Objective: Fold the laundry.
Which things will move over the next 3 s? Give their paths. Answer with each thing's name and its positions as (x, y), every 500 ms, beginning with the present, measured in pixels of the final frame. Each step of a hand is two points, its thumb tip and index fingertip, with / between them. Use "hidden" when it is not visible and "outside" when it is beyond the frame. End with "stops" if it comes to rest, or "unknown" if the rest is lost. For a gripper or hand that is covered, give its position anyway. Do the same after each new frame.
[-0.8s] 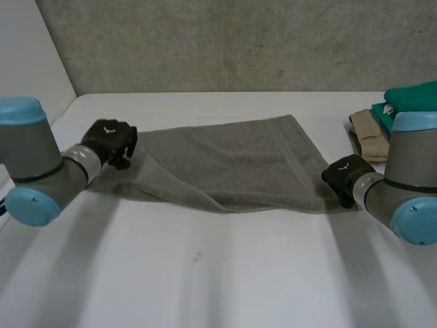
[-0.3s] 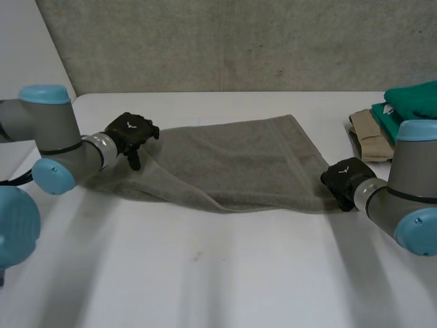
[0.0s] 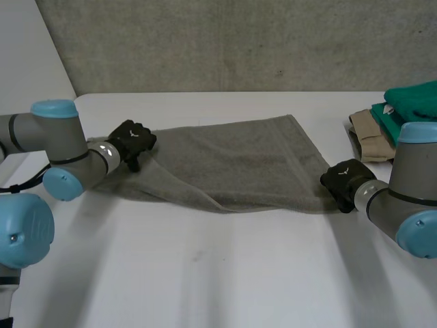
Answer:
gray towel: (223, 167) (223, 166) (225, 163) (236, 182) (247, 201) (237, 117) (222, 26)
left black-gloved robot hand: (135, 169)/(150, 148) (130, 154)/(142, 140) (109, 127)/(119, 108) (99, 171)/(110, 153) (89, 215)/(101, 199) outside outside
right black-gloved robot hand: (345, 210)/(324, 182) (345, 211)/(325, 183) (328, 225)/(308, 182) (364, 235)/(342, 205) (400, 245)/(377, 227) outside outside

